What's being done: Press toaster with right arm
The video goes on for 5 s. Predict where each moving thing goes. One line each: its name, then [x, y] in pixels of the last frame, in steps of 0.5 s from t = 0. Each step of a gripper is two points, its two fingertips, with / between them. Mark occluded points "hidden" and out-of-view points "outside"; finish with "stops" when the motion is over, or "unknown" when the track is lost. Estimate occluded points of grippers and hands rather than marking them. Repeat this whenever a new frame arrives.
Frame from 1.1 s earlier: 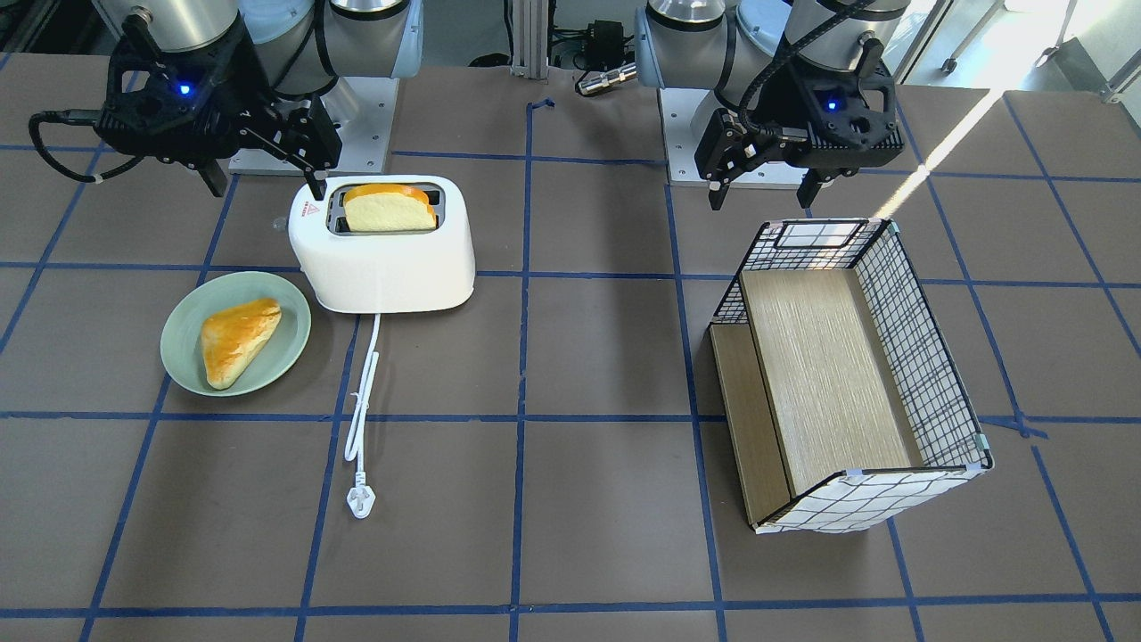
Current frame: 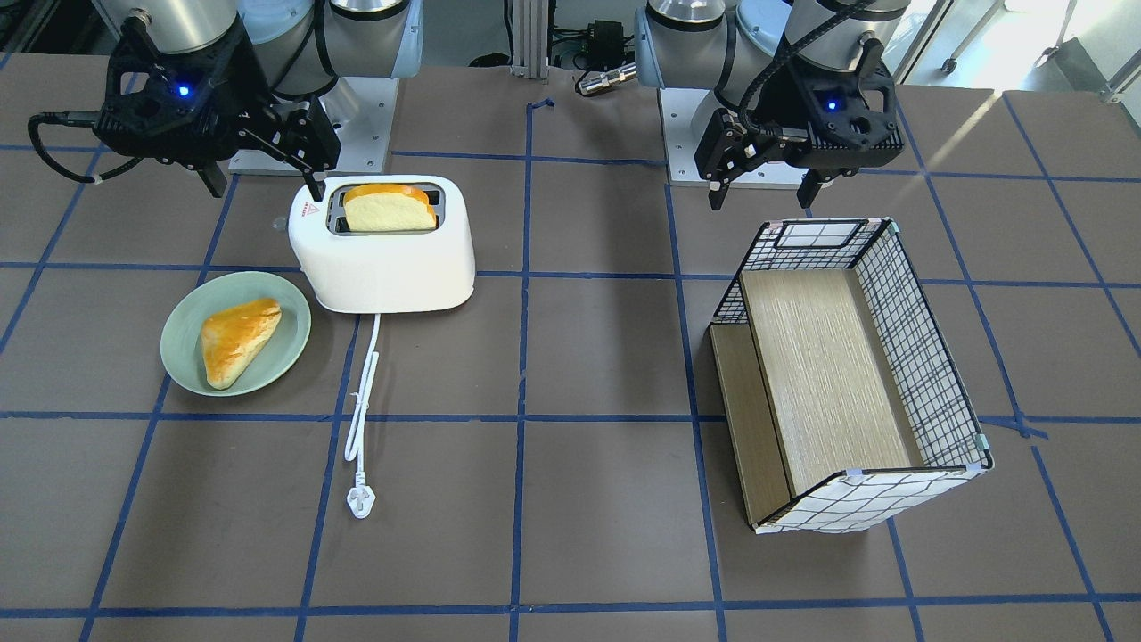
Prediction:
robot's right gripper: [317, 194]/[225, 191] [316, 197]/[225, 193] [299, 204]/[205, 197] [289, 208]/[196, 199] [235, 222]/[145, 214] [216, 222]/[142, 225] [193, 202]/[171, 208] [212, 198]/[212, 199] [252, 194]/[252, 194] [274, 206]/[274, 206] [281, 217]/[281, 217]

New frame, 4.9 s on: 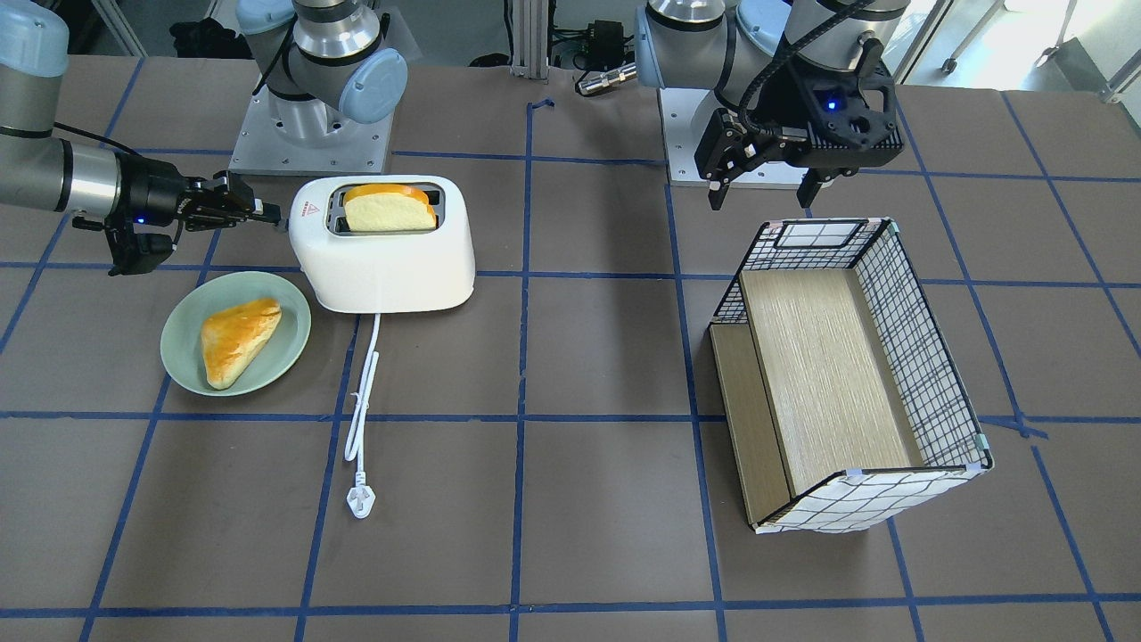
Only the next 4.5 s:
robot's right gripper: [279, 214]/[279, 214] [283, 220]/[283, 221] [287, 230]/[287, 231] [287, 236]/[287, 236] [277, 236]/[276, 236] [248, 224]/[230, 229] [169, 206]/[122, 210] [169, 197]/[100, 193] [237, 210]/[154, 203] [301, 211]/[214, 199]

